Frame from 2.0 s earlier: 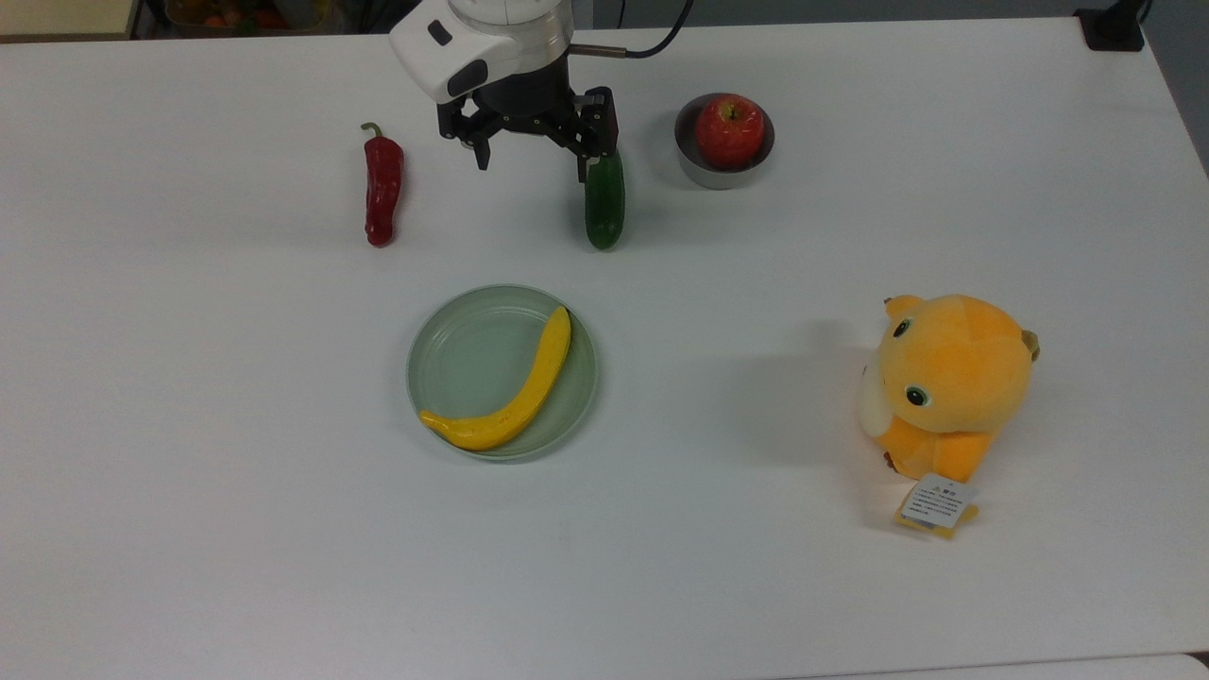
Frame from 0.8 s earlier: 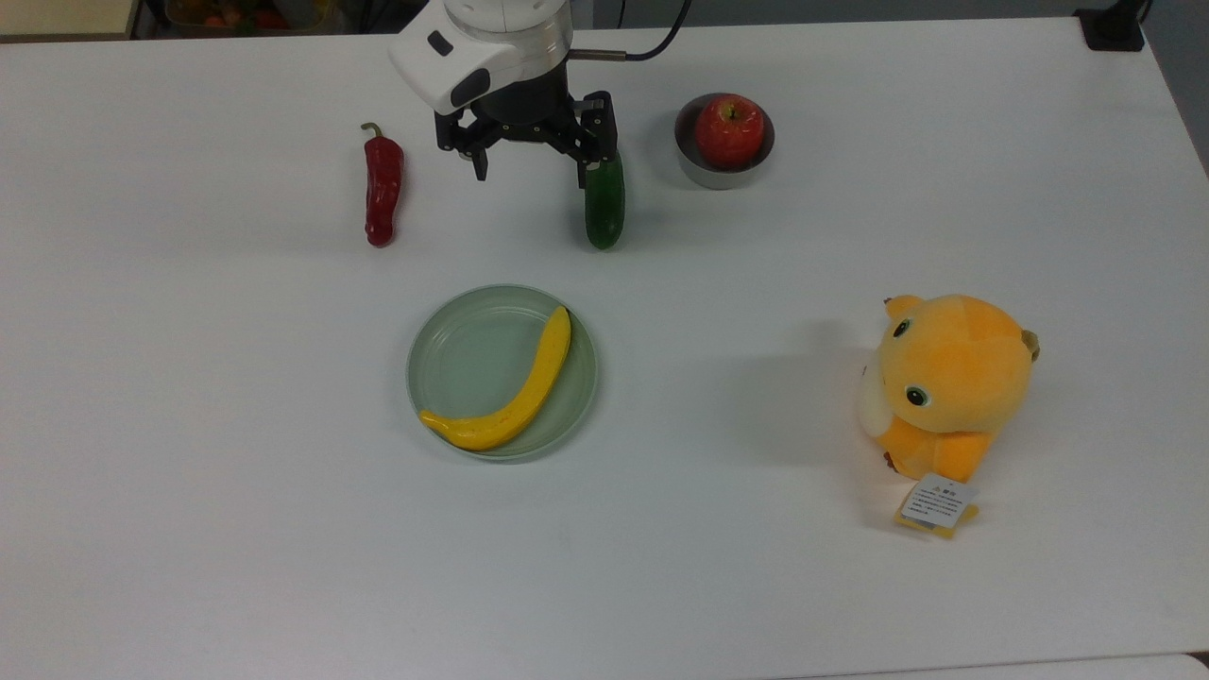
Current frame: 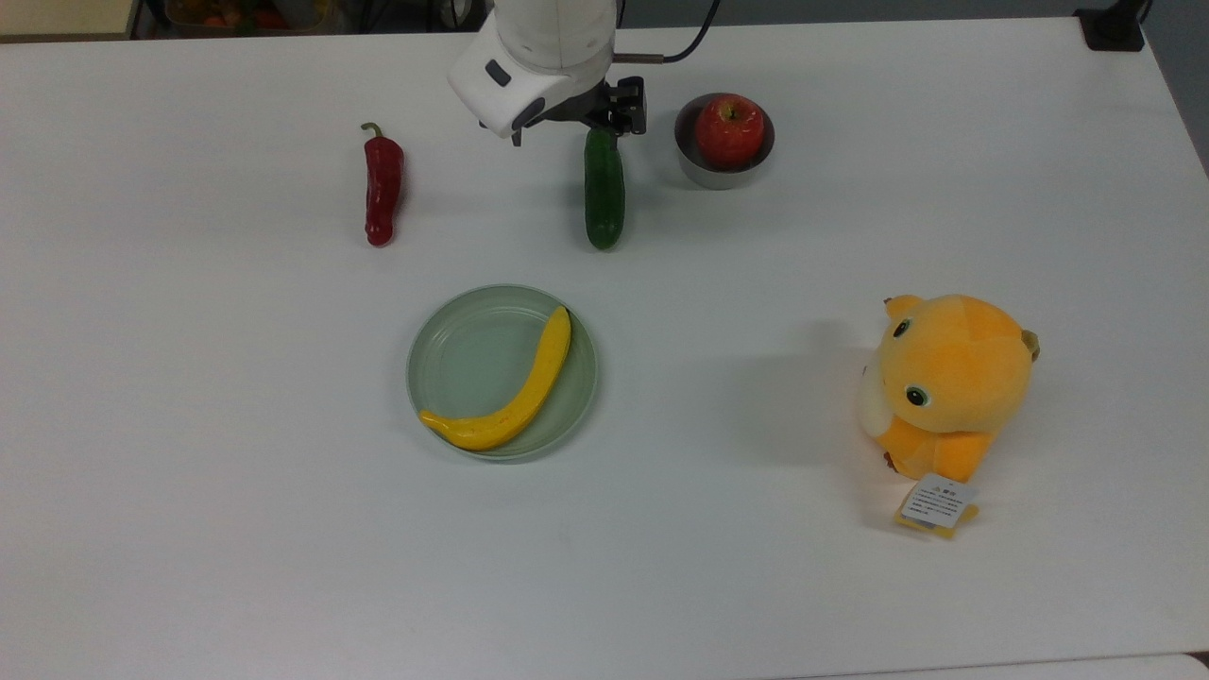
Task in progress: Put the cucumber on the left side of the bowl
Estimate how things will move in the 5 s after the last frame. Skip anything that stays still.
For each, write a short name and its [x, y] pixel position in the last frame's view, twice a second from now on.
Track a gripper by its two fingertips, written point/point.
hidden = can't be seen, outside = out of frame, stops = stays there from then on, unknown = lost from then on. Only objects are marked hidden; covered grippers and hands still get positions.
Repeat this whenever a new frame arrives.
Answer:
gripper: [521, 137]/[608, 141] [530, 140]/[616, 142] [536, 160]/[620, 161] [537, 137]/[618, 137] [553, 150]/[630, 148] [566, 175]/[641, 173] [586, 188]/[633, 186] [593, 193]/[630, 191] [589, 200]/[627, 199] stops

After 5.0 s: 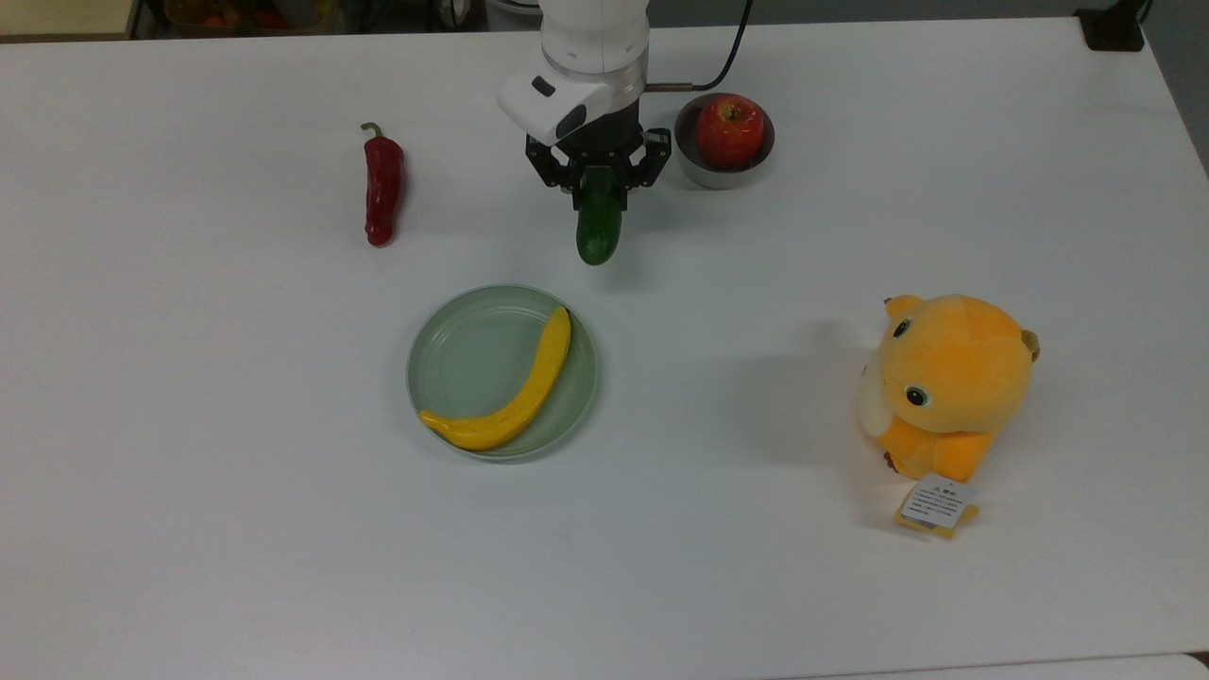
green cucumber: [601, 196] [657, 150] [757, 114] [804, 96] [812, 116] [815, 127] [797, 134] stops
gripper: [580, 203]/[621, 203] [635, 152]/[677, 150] [735, 113]/[777, 113] [788, 90]/[828, 89] [786, 112]/[825, 111] [796, 123]/[835, 121] [788, 125]/[837, 124] [776, 123]/[851, 121] [763, 129]/[845, 125] [678, 136]/[765, 134] [559, 134]/[650, 132]

